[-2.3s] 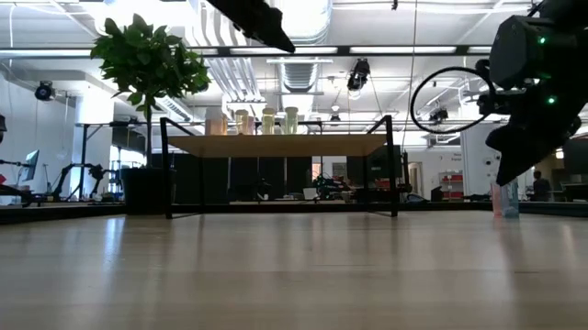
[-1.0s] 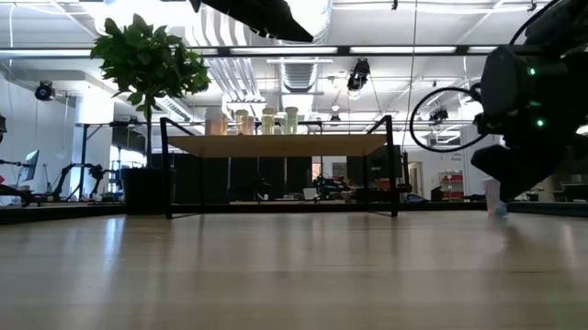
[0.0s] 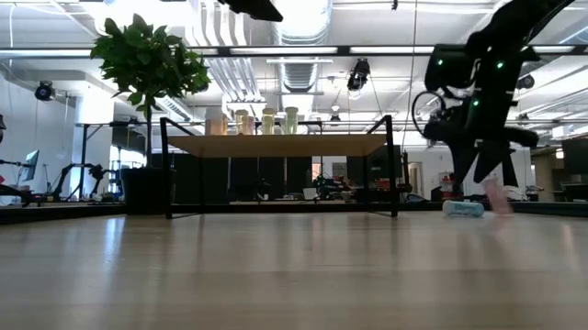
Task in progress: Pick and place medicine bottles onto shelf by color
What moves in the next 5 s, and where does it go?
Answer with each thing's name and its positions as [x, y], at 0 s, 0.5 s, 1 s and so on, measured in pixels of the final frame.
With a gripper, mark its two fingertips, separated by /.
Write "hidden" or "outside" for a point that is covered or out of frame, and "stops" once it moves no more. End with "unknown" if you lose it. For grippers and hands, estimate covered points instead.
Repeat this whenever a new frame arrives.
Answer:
blue translucent medicine bottle: [463, 209] [463, 209] [463, 209] [434, 146] [405, 83] [379, 43] [356, 19] [346, 8] stops
pink translucent medicine bottle: [497, 196] [509, 209] stops
robot's left gripper: [271, 15]/[281, 19] [252, 13]/[261, 19] [247, 10]/[256, 16] [252, 15]/[262, 17] [317, 3]/outside outside [344, 9]/outside outside outside outside [337, 0]/outside
robot's right gripper: [461, 183]/[477, 183] [459, 211]/[471, 209] [463, 218]/[472, 217] [446, 175]/[452, 176] [415, 89]/[417, 94] [359, 43]/[361, 46] [346, 14]/[348, 17] stops

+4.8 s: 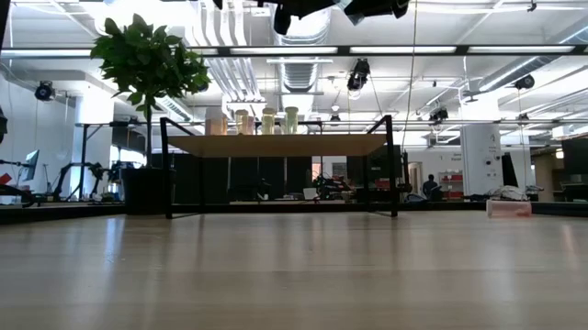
blue translucent medicine bottle: [345, 5] [336, 21] [312, 61] [315, 97] [314, 122] [311, 127] stops
robot's left gripper: outside [336, 4]/outside [310, 51]/[314, 47] [315, 88]/[319, 85] [314, 115]/[318, 114] [311, 118]/[316, 118] [307, 119]/[316, 117] [314, 85]/[324, 82] [319, 65]/[328, 61] [305, 49]/[315, 43] [302, 46]/[311, 40]
robot's right gripper: [347, 13]/[349, 16] [347, 15]/[352, 20] [372, 36]/[383, 40] [374, 35]/[386, 39] [376, 49]/[388, 51] [379, 52]/[390, 54] [391, 42]/[405, 42] [448, 66]/[465, 63] [484, 101]/[493, 95] [515, 162]/[517, 154] [539, 195]/[538, 187]

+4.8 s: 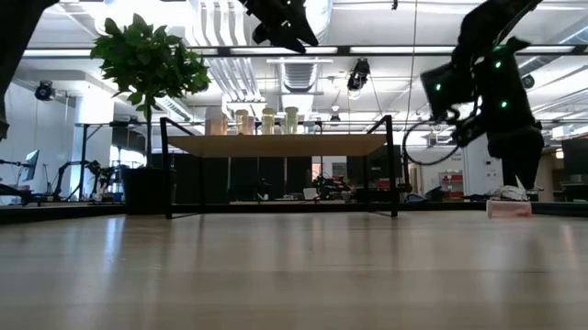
pink translucent medicine bottle: [509, 209] [509, 209] [509, 209] [506, 209] [480, 207] [478, 181] [425, 104] [373, 28] [325, 35] [314, 36] [328, 24]
robot's left gripper: [305, 51]/[315, 45] [297, 42]/[306, 36] [296, 41]/[305, 34] [293, 45]/[302, 39] [292, 46]/[301, 40] [286, 49]/[294, 43] [312, 30]/[320, 20] [347, 14]/outside [325, 3]/outside [313, 3]/outside outside
robot's right gripper: [531, 187]/[530, 179] [523, 191]/[530, 184] [518, 207]/[531, 203] [521, 219]/[532, 215] [489, 210]/[496, 208] [480, 192]/[486, 192] [430, 89]/[435, 93] [371, 42]/[374, 46] [328, 48]/[331, 51] [316, 49]/[318, 52] [328, 36]/[330, 39]

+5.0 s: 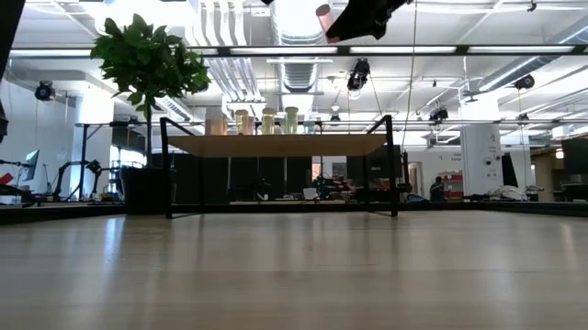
pink translucent medicine bottle: [328, 24] [337, 12] [337, 12] [337, 12] [337, 26] [329, 70] [317, 105] [311, 126] stops
robot's left gripper: outside [331, 2]/outside [334, 7]/outside [336, 3]/outside [333, 9]/[337, 3] [330, 69]/[334, 67] [311, 115]/[315, 115] [310, 120]/[315, 119] [313, 116]/[318, 115] [310, 117]/[320, 115] [301, 36]/[311, 28]
robot's right gripper: [328, 36]/[330, 39] [338, 25]/[339, 29] [339, 24]/[341, 28] [339, 24]/[341, 28] [343, 32]/[347, 41] [374, 52]/[388, 64] [388, 31]/[402, 44] [385, 39]/[399, 51] [383, 42]/[397, 54] [382, 41]/[397, 53] outside/[365, 14]

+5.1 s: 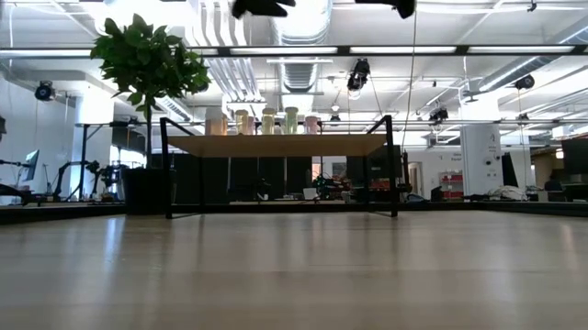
robot's left gripper: [292, 19]/[300, 11] [233, 7]/[233, 7] [183, 52]/[183, 52] [166, 73]/[166, 73] [162, 103]/[162, 103] [162, 118]/[162, 118] [162, 130]/[162, 130] stops
robot's right gripper: outside/[357, 2] outside [423, 5]/[423, 5] [435, 20]/[435, 20] [445, 53]/[445, 53] [449, 108]/[449, 108] [446, 118]/[446, 118] [446, 108]/[446, 108] [453, 89]/[453, 89] [475, 109]/[475, 109] [525, 94]/[525, 94]

